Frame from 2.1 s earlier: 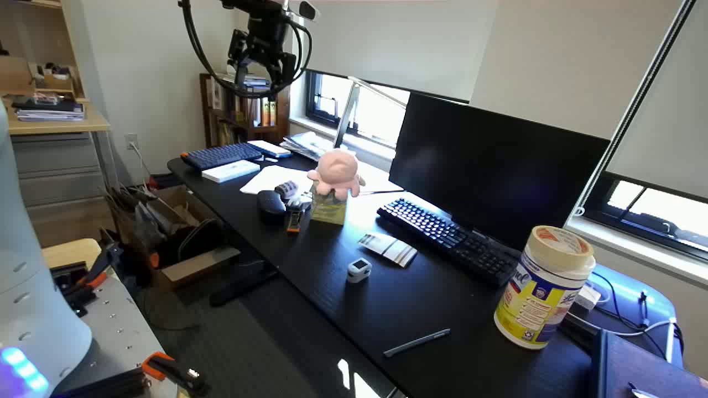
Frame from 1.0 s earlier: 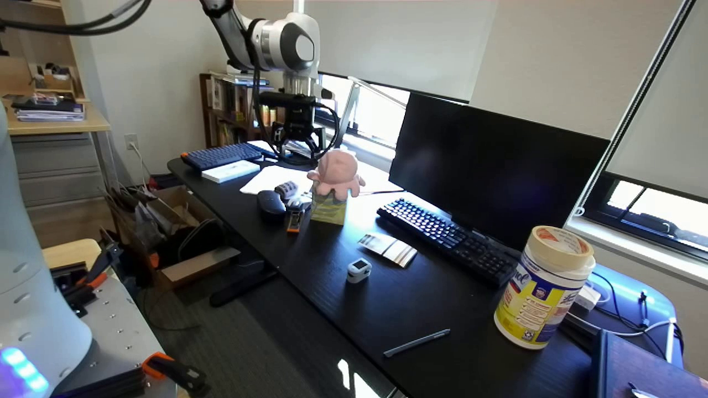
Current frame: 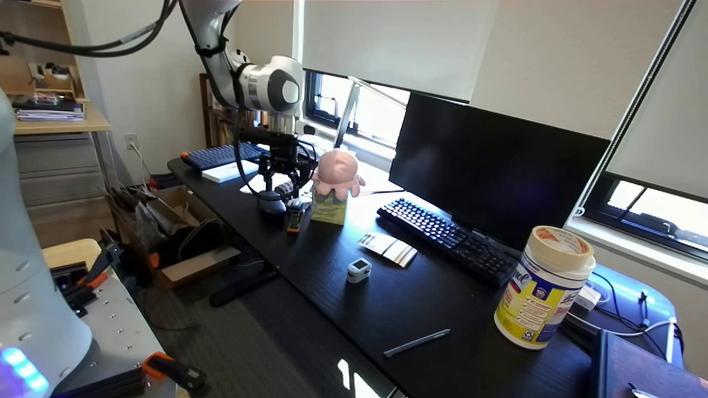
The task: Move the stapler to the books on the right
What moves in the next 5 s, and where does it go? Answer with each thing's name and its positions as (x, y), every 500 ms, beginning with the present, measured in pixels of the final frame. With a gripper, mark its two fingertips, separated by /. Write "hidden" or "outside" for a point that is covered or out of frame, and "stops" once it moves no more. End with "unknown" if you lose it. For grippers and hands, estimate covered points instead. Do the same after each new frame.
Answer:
black and orange stapler: (295, 218) (295, 218) (295, 218) (296, 215) (296, 213) (297, 208) (323, 205) (341, 202) (365, 232) (425, 294) (498, 334)
gripper: (295, 197)/(271, 191) (311, 207)/(285, 202) (311, 210)/(284, 204) (303, 216)/(286, 211) (303, 211)/(292, 207) (299, 204)/(290, 198) (319, 197)/(311, 188) (340, 200)/(333, 189) (359, 211)/(356, 198) (414, 312)/(418, 294) (483, 326)/(491, 310)

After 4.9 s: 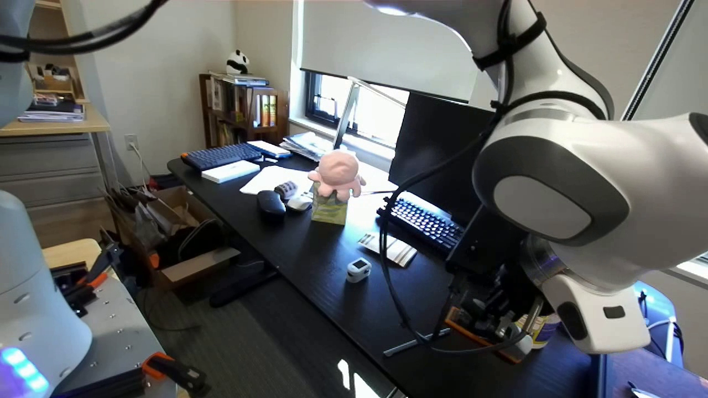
black and orange stapler: (489, 331) (559, 360) (635, 383) (630, 383) (611, 370) (613, 393) (622, 388) stops
gripper: (473, 326)/(481, 310) (532, 344)/(545, 331) (619, 371)/(640, 359) (616, 379)/(634, 366) (586, 362)/(596, 346) outside/(617, 385) (621, 397)/(624, 376) outside/(629, 385) outside/(654, 371) (663, 383)/(677, 329) (653, 312)/(671, 259)

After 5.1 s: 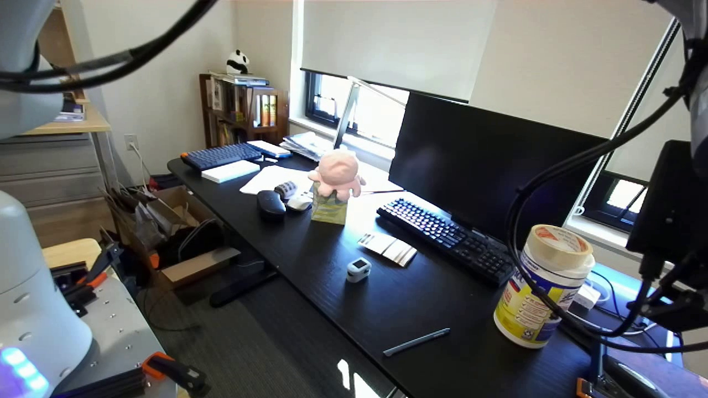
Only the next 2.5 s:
gripper: (636, 308)/(654, 256) (550, 318)/(560, 270) (444, 302)/(447, 259) (360, 274)/(354, 237) (309, 205)/(300, 175) (321, 192)/(308, 170)

